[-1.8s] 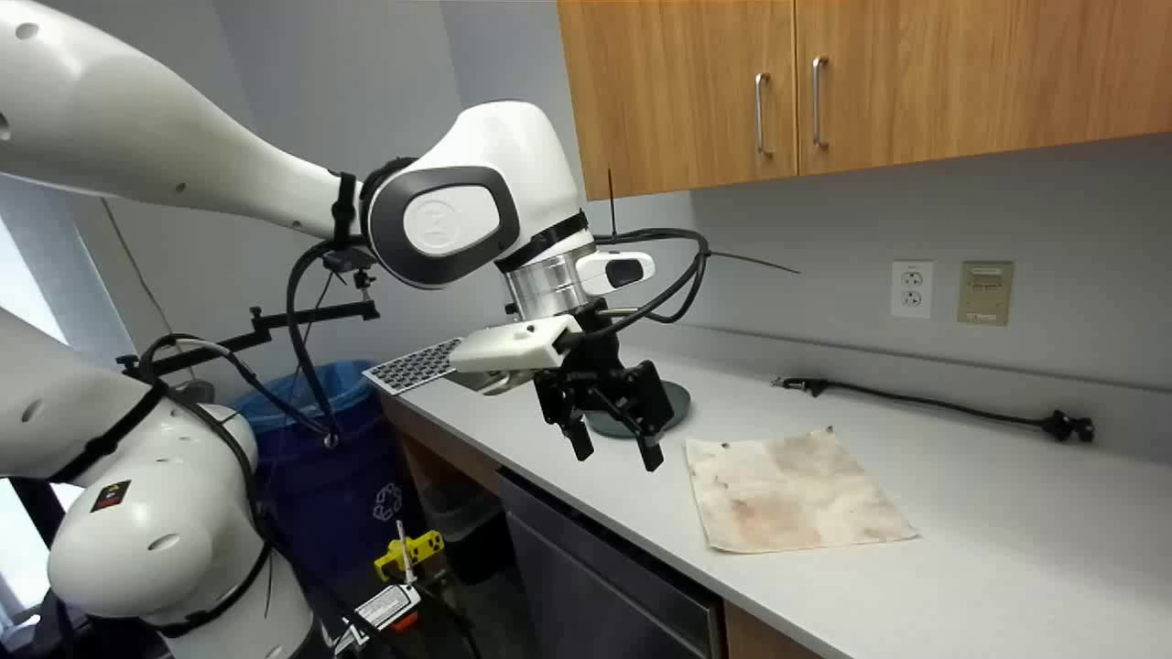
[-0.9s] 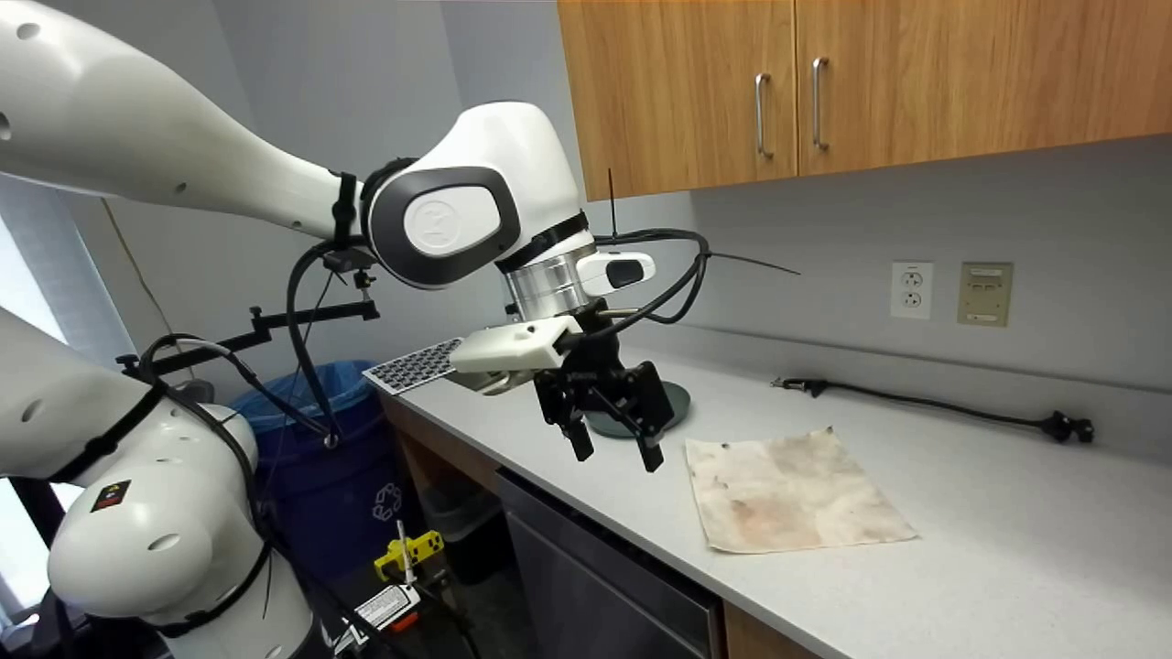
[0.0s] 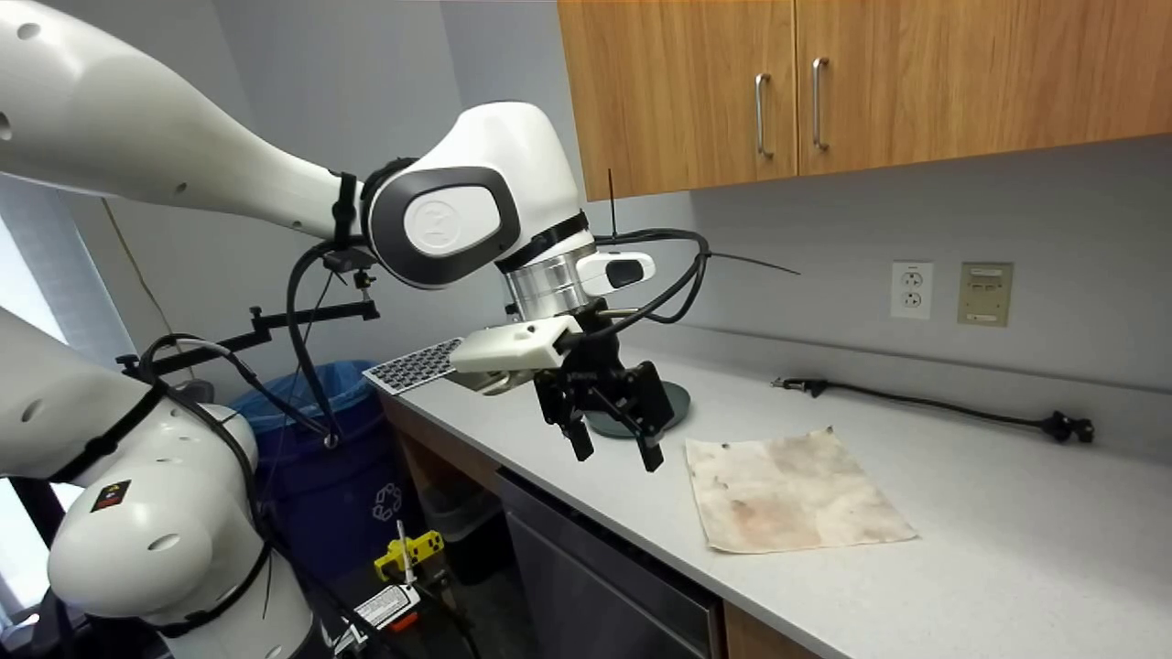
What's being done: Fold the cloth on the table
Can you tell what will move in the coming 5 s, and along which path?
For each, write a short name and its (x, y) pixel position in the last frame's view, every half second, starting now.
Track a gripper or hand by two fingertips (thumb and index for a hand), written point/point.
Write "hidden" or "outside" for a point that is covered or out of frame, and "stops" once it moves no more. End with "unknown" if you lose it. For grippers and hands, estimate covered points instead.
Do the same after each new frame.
human hand: outside outside outside outside (14, 492)/(65, 463) (11, 498)/(62, 469) outside (26, 533)/(50, 557) (33, 573)/(62, 595) (38, 590)/(68, 611) (44, 607)/(73, 628)
gripper: (655, 465)/(591, 457) (728, 530)/(653, 508) (755, 549)/(676, 523) (742, 511)/(668, 496) (708, 461)/(647, 450) (707, 473)/(654, 456) (709, 470)/(656, 454) (702, 482)/(655, 461) (709, 515)/(673, 483) (728, 537)/(703, 494) (722, 544)/(703, 498)

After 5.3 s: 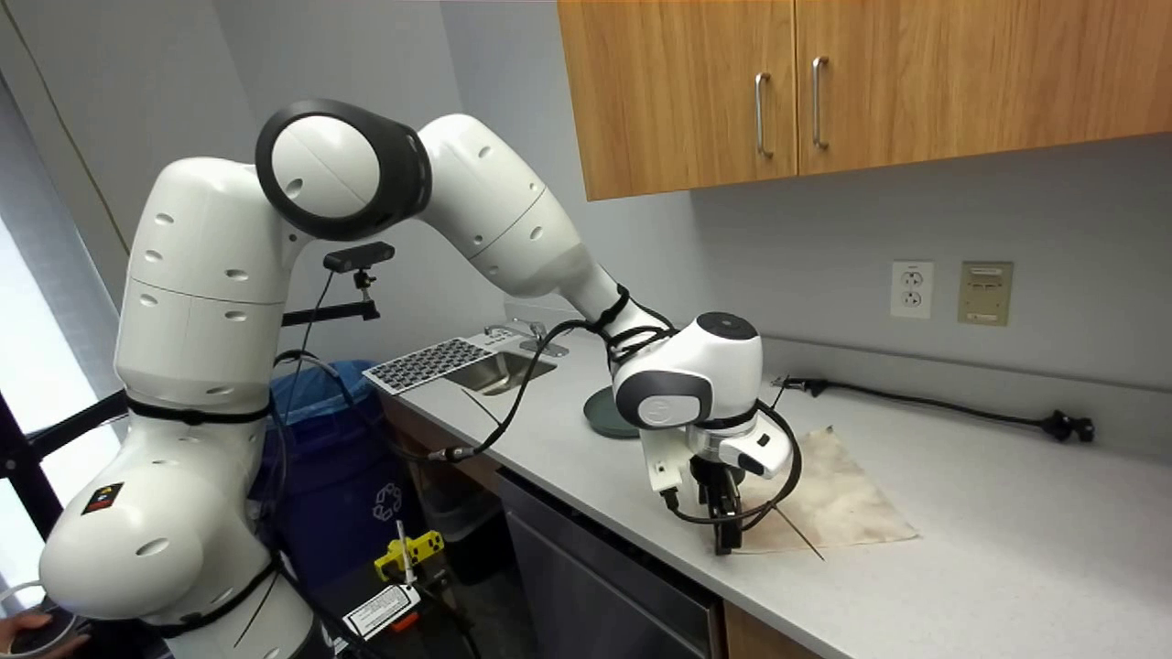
stained beige cloth: (791, 492) (791, 492) (791, 492) (791, 492) (791, 491) (788, 503) (785, 519) (779, 514) (774, 501) stops
gripper: (722, 553)/(706, 507) (723, 560)/(708, 513) (732, 548)/(717, 503) (731, 553)/(719, 514) (726, 541)/(723, 529) (732, 543)/(730, 539) (736, 576)/(734, 572) (742, 514)/(739, 510) (742, 461)/(739, 459) (790, 473)/(786, 472) (786, 462)/(783, 461)

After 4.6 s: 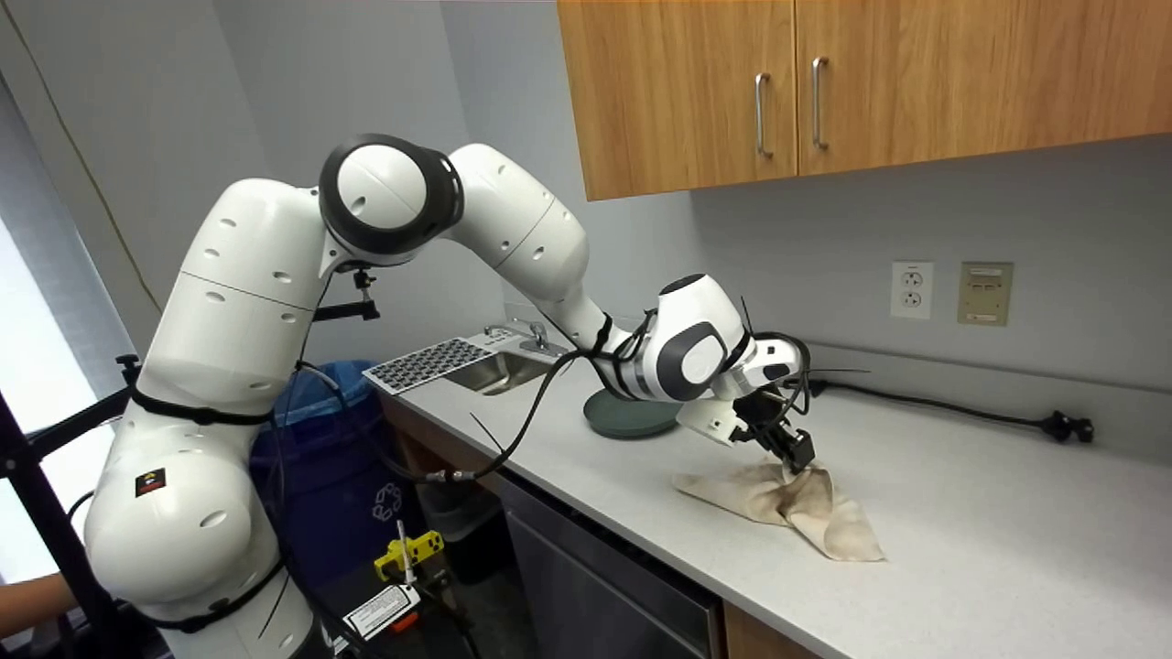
gripper: (800, 472)/(796, 471) (779, 459)/(776, 457) (764, 453)/(758, 449) (784, 457)/(758, 443) (814, 472)/(773, 454) (833, 493)/(789, 473) (838, 514)/(798, 488) (833, 518)/(801, 486) (836, 520)/(808, 487) (846, 532)/(819, 498) (844, 521)/(828, 502)

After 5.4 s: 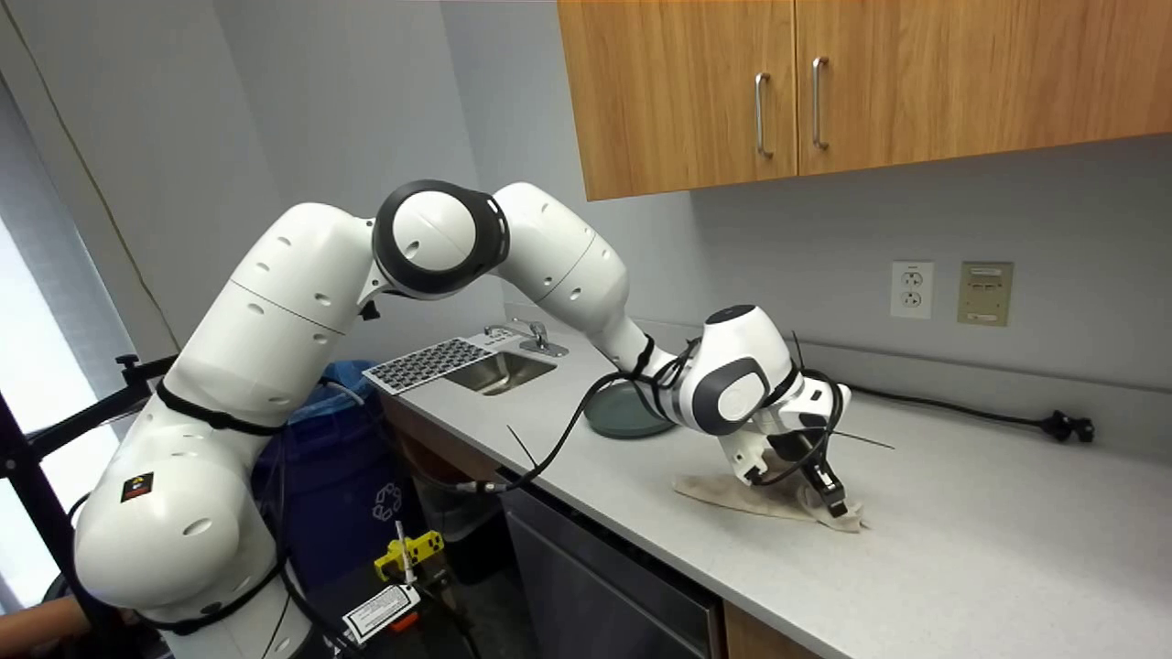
stained beige cloth: (771, 492) (769, 489) (759, 473) (732, 469) (717, 474) stops
human hand: outside (29, 520)/(77, 502) (21, 494)/(68, 475) (13, 492)/(61, 478) (9, 504)/(46, 508) (7, 513)/(37, 527) outside outside outside outside outside
gripper: (839, 513)/(836, 510) (837, 494)/(835, 493) (806, 440)/(805, 439) (713, 423)/(711, 422) (700, 451)/(699, 451) (701, 482)/(691, 476) (705, 476)/(673, 461) (694, 406)/(651, 399) (684, 347)/(639, 347) stops

